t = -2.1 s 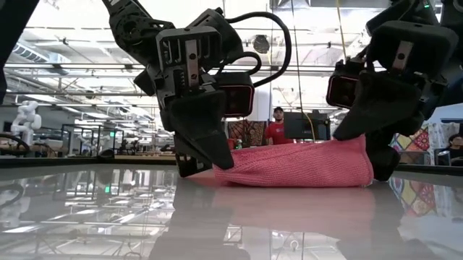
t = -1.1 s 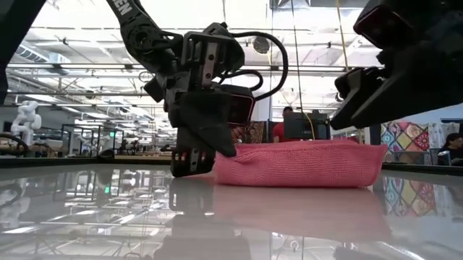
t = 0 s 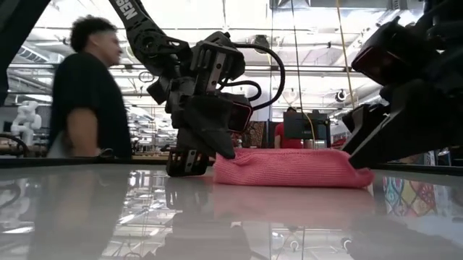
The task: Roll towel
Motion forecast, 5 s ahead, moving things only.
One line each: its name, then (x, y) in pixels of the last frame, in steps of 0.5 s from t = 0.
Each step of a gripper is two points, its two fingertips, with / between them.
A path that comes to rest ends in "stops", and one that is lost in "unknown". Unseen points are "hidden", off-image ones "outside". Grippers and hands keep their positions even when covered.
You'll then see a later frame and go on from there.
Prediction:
pink towel: (292, 168) (294, 164) (289, 167) (289, 165) (289, 165) (286, 170) (284, 173) (289, 176) (289, 173) (287, 170) (287, 169)
robot's left gripper: (217, 181)/(217, 181) (216, 187)/(216, 187) (213, 192)/(213, 192) (212, 194)/(212, 194) (212, 194)/(212, 194) (213, 193)/(213, 193) (212, 193)/(212, 193) (215, 188)/(220, 178) (226, 162)/(229, 145) (222, 151)/(216, 136) (233, 150)/(221, 152)
robot's right gripper: (349, 163)/(333, 165) (353, 122)/(337, 128) (360, 162)/(329, 149) (336, 147)/(313, 136) (334, 132)/(303, 119) (340, 175)/(311, 161) (324, 180)/(303, 168) (329, 193)/(316, 187) (323, 192)/(323, 192) stops

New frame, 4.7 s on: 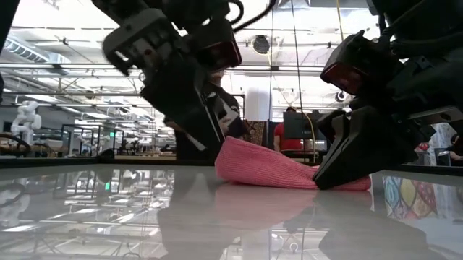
pink towel: (287, 170) (287, 168) (287, 168) (287, 168) (287, 170) (287, 170) (287, 170) (289, 172) (292, 174) (292, 177) (297, 176)
robot's left gripper: (225, 153)/(215, 144) (239, 148)/(227, 152) (235, 134)/(228, 139) (242, 109)/(224, 100) (247, 144)/(233, 147) (245, 148)/(232, 151) (256, 123)/(241, 122) (250, 156)/(233, 161) (252, 158)/(238, 163) (234, 179)/(219, 186) (228, 188)/(227, 189)
robot's right gripper: (324, 193)/(324, 193) (326, 194)/(325, 194) (325, 194)/(325, 194) (323, 194)/(323, 194) (323, 193)/(322, 193) (322, 192)/(322, 192) (324, 193)/(324, 193) (324, 193)/(324, 193) (324, 193)/(323, 193) (323, 192)/(322, 192) (335, 163)/(328, 164)

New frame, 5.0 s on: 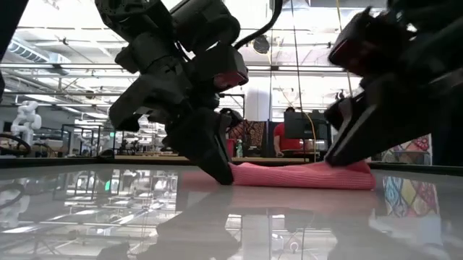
pink towel: (297, 176) (295, 172) (287, 170) (282, 171) (282, 172) (279, 173) (280, 173) (276, 167) (273, 167) stops
robot's left gripper: (228, 188)/(227, 189) (232, 173)/(231, 172) (229, 165)/(229, 163) (216, 167)/(216, 166) (218, 167)/(218, 165) (212, 175)/(213, 174) (214, 178)/(215, 177) (210, 178)/(210, 177) (211, 176)/(211, 175) (206, 176)/(207, 174) (204, 177)/(206, 173)
robot's right gripper: (335, 163)/(328, 164) (373, 163)/(346, 155) (345, 190)/(330, 179) (340, 201)/(339, 201) (344, 191)/(343, 191) (336, 185)/(336, 186) (341, 186)/(343, 193) (372, 163)/(365, 171) (373, 136)/(350, 132) (331, 160)/(308, 145) (328, 189)/(313, 178)

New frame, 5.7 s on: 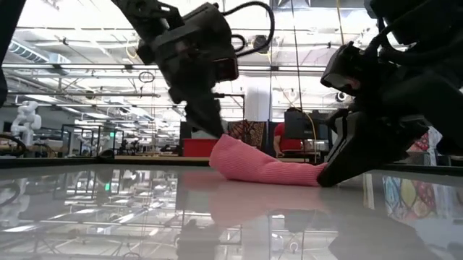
pink towel: (279, 167) (282, 167) (287, 168) (287, 170) (288, 171) (285, 171) (269, 169) (272, 169) (275, 168) (281, 168) (285, 168)
robot's left gripper: (222, 136)/(218, 118) (236, 130)/(222, 135) (241, 132)/(217, 144) (245, 163)/(218, 178) (242, 174)/(222, 184) (228, 172)/(227, 172) (210, 178)/(209, 178) (225, 164)/(225, 164) (221, 169)/(221, 166) (230, 165)/(221, 142) (249, 133)/(223, 133)
robot's right gripper: (328, 194)/(328, 194) (333, 197)/(333, 197) (334, 198)/(334, 198) (333, 197)/(333, 198) (332, 196)/(332, 196) (337, 183)/(336, 183) (347, 130)/(331, 132) (344, 162)/(321, 148) (334, 186)/(326, 178) (338, 190)/(337, 190) (350, 198)/(350, 198)

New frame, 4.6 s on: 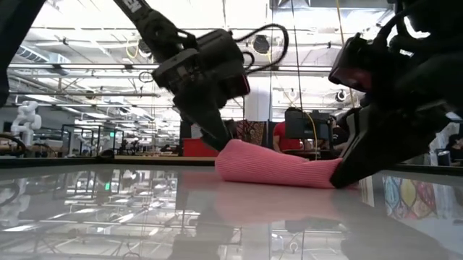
robot's left gripper: (234, 157)/(223, 137) (254, 129)/(225, 131) (235, 169)/(202, 177) (232, 175)/(223, 177) (225, 166)/(225, 166) (221, 164)/(221, 164) (218, 166)/(217, 166) (219, 172)/(218, 172) (224, 170)/(224, 170) (222, 169)/(220, 166) (210, 151)/(205, 143)
robot's right gripper: (342, 192)/(342, 192) (348, 197)/(348, 197) (347, 198)/(347, 198) (344, 196)/(344, 196) (347, 190)/(344, 190) (383, 173)/(367, 175) (412, 142)/(389, 146) (423, 126)/(395, 128) (372, 164)/(351, 155) (337, 182)/(327, 172) (348, 198)/(348, 198)

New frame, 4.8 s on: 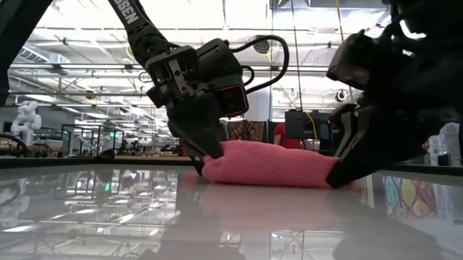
robot's left gripper: (217, 163)/(216, 158) (221, 145)/(199, 121) (227, 154)/(194, 158) (226, 152)/(202, 158) (241, 114)/(219, 115) (235, 156)/(211, 165) (233, 175)/(219, 183) (236, 171)/(234, 171) (235, 154)/(235, 153) (234, 153)/(233, 152) (227, 174)/(226, 173)
robot's right gripper: (337, 189)/(336, 189) (359, 206)/(358, 207) (355, 203)/(354, 203) (353, 203)/(353, 203) (344, 197)/(344, 198) (340, 195)/(340, 196) (325, 179)/(325, 180) (347, 148)/(337, 163) (368, 132)/(346, 137) (371, 128)/(350, 129) (367, 124)/(345, 125)

